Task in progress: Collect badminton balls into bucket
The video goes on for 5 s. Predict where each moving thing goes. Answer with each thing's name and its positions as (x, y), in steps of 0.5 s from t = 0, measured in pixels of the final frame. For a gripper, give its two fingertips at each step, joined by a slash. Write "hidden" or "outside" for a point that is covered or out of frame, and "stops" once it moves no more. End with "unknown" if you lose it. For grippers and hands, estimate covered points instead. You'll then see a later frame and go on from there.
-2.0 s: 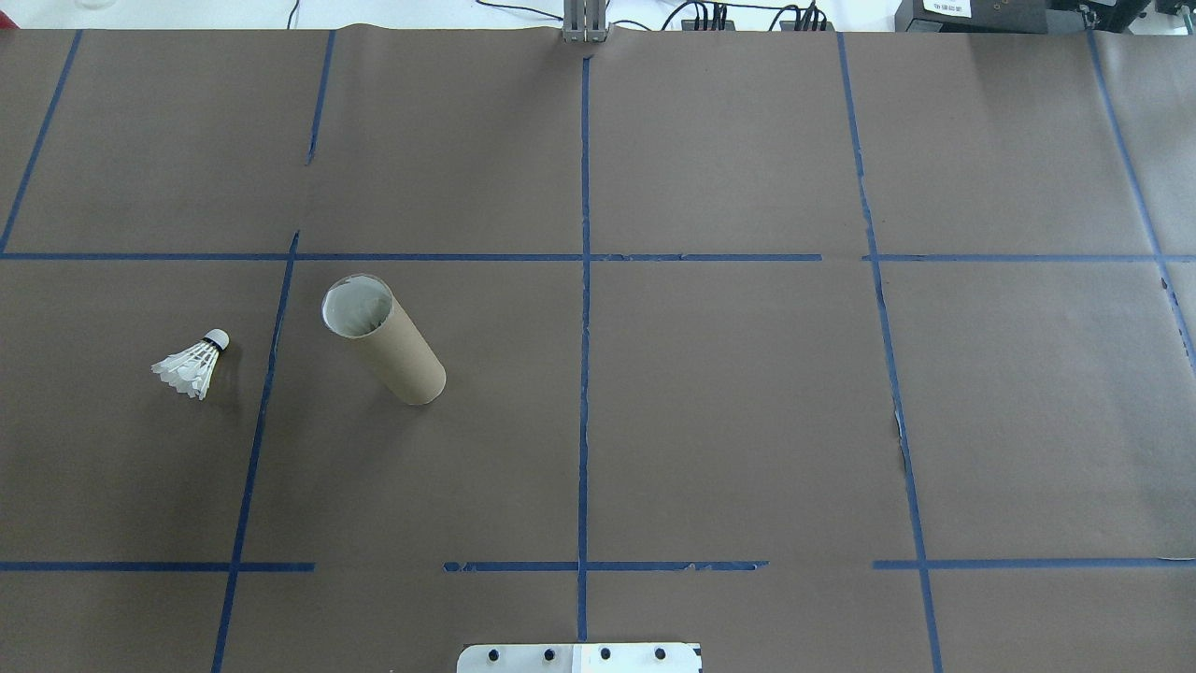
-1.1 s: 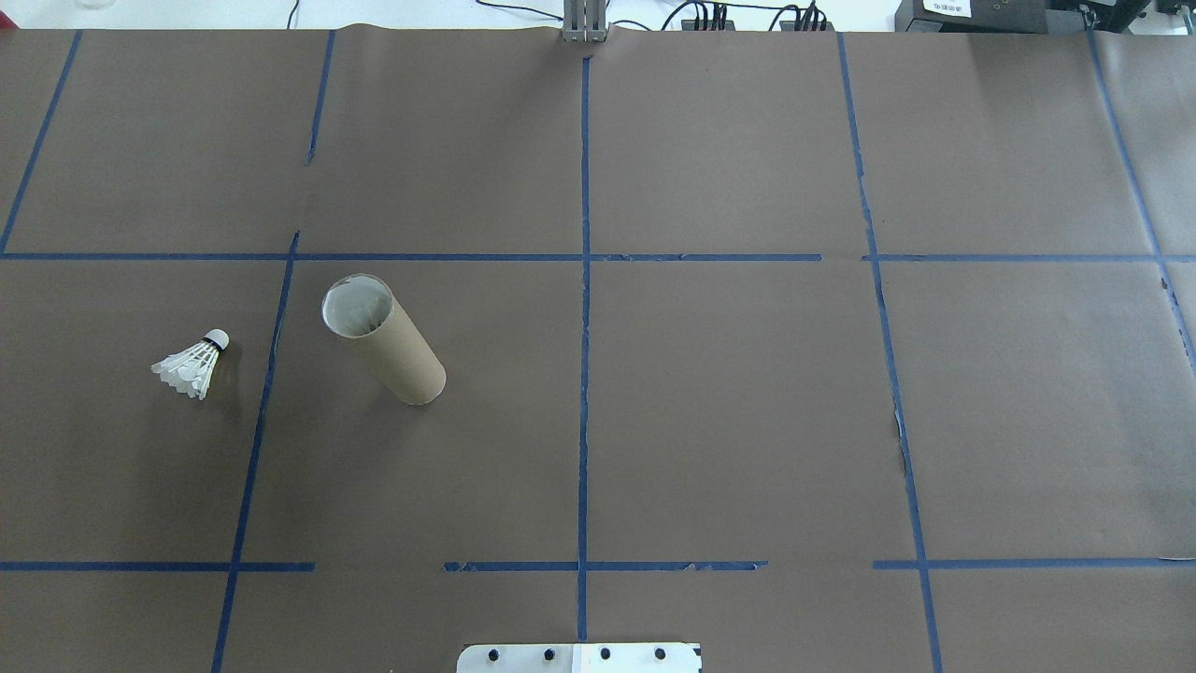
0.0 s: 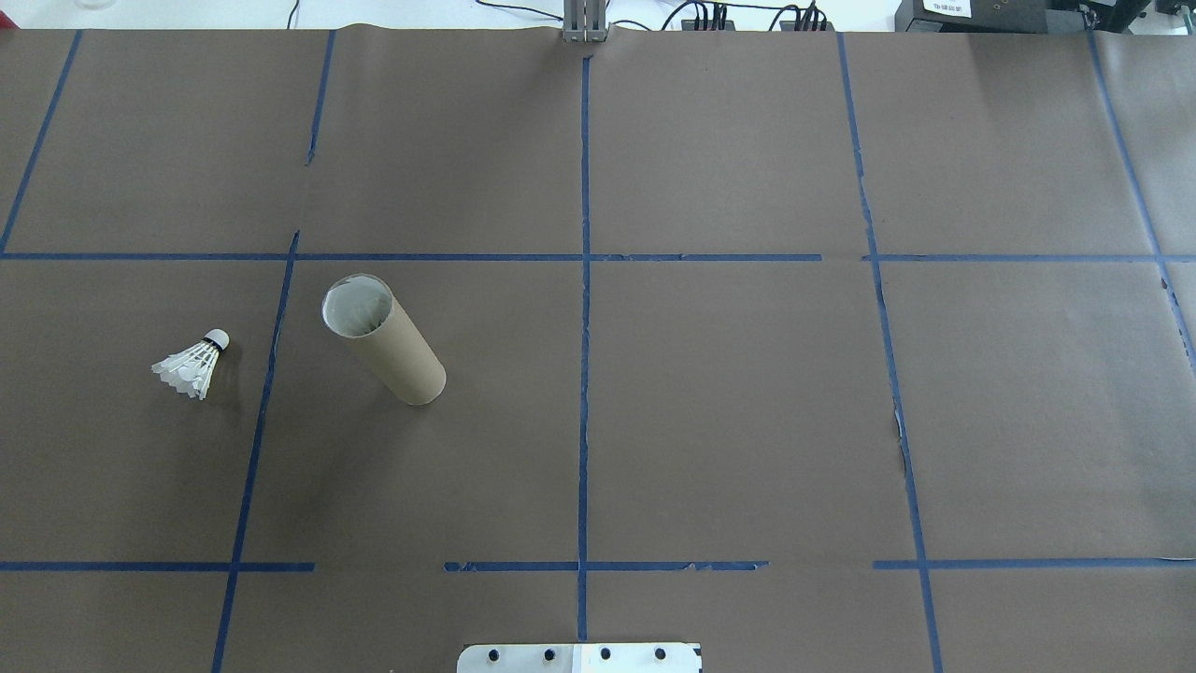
black robot gripper: outside outside (83, 290)/(26, 341) (138, 295)/(87, 355) (164, 296)/(118, 355) (185, 318)/(140, 372) (207, 325)/(164, 378) (215, 326)/(173, 375) (218, 329)/(170, 370) (215, 331)/(168, 368) (205, 341)/(190, 353)

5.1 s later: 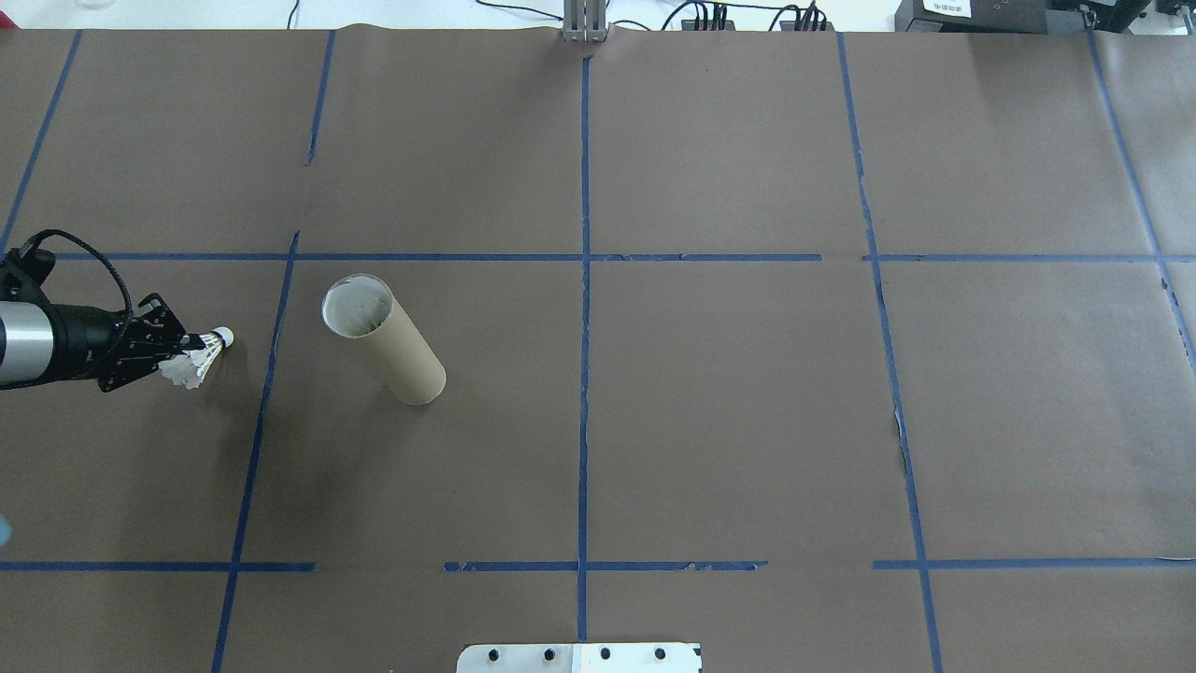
white badminton shuttlecock: (194, 359) (189, 362) (186, 347) (187, 337) (132, 260) (137, 180) (183, 109) (287, 170) (327, 193) hidden (331, 213)
black robot gripper: (204, 342)/(192, 351) (200, 344)/(192, 350) (194, 328)/(189, 334) (192, 320)/(189, 327) (139, 247)/(135, 255) (150, 170)/(145, 177) (203, 102)/(197, 107) (302, 165)/(296, 171) (344, 194)/(339, 199) (344, 202)/(338, 207) (343, 208)/(338, 213)

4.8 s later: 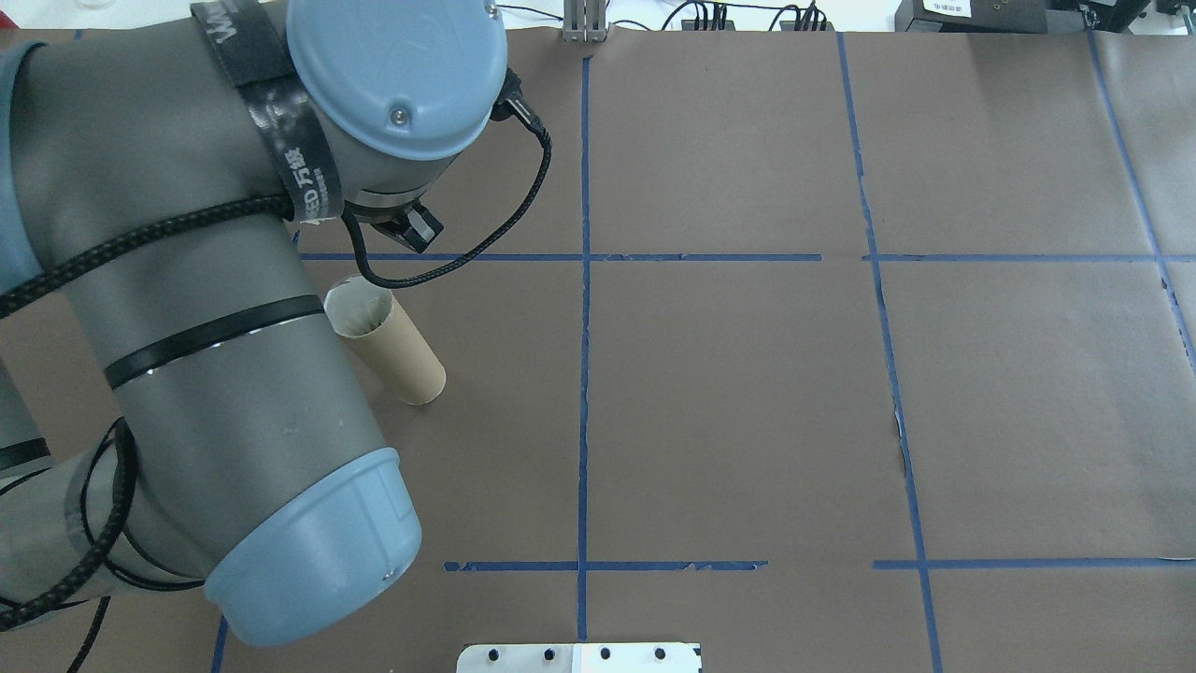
white badminton shuttlecock: hidden (331, 213) hidden hidden hidden hidden hidden hidden hidden hidden (357, 308)
black robot gripper: (340, 204)/(335, 209) (349, 215)/(343, 221) (365, 237)/(359, 242) (366, 250)/(361, 256) (366, 268)/(361, 273) (366, 281)/(361, 286) (366, 286)/(361, 292) (373, 292)/(360, 294) (387, 302)/(348, 285) (394, 308)/(335, 272) (359, 244)/(297, 203)

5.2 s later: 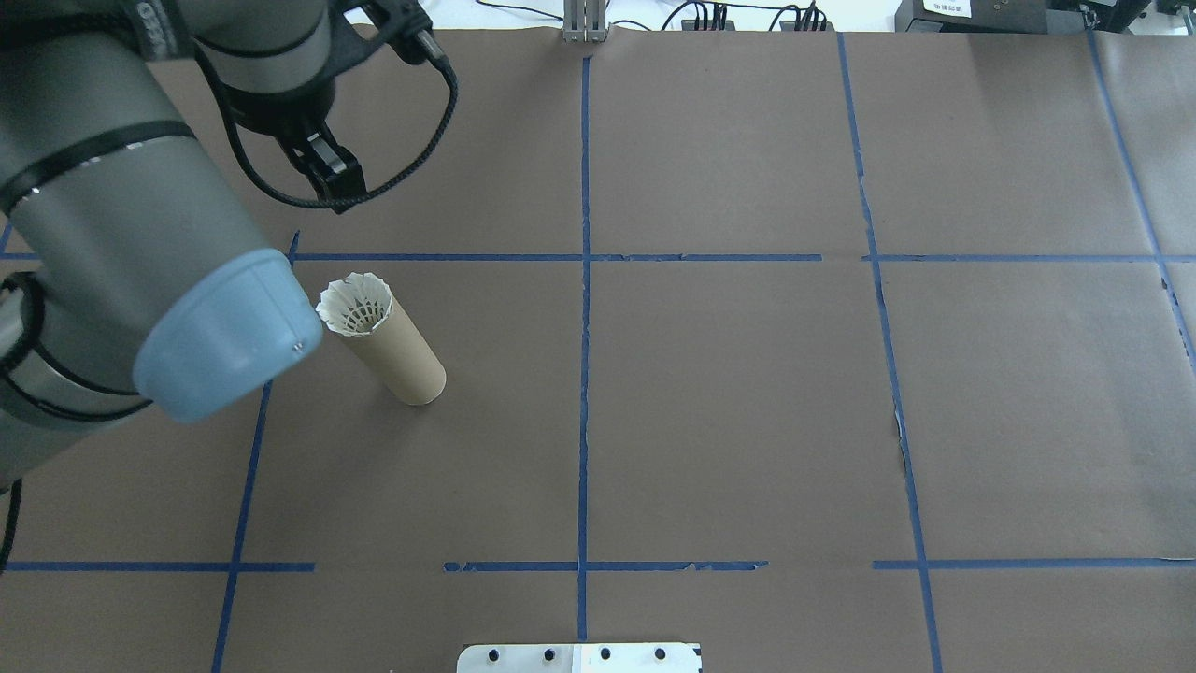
black robot gripper: (340, 209)/(278, 168) (271, 123)/(207, 83) (189, 105)/(104, 79) outside outside outside outside outside outside outside outside

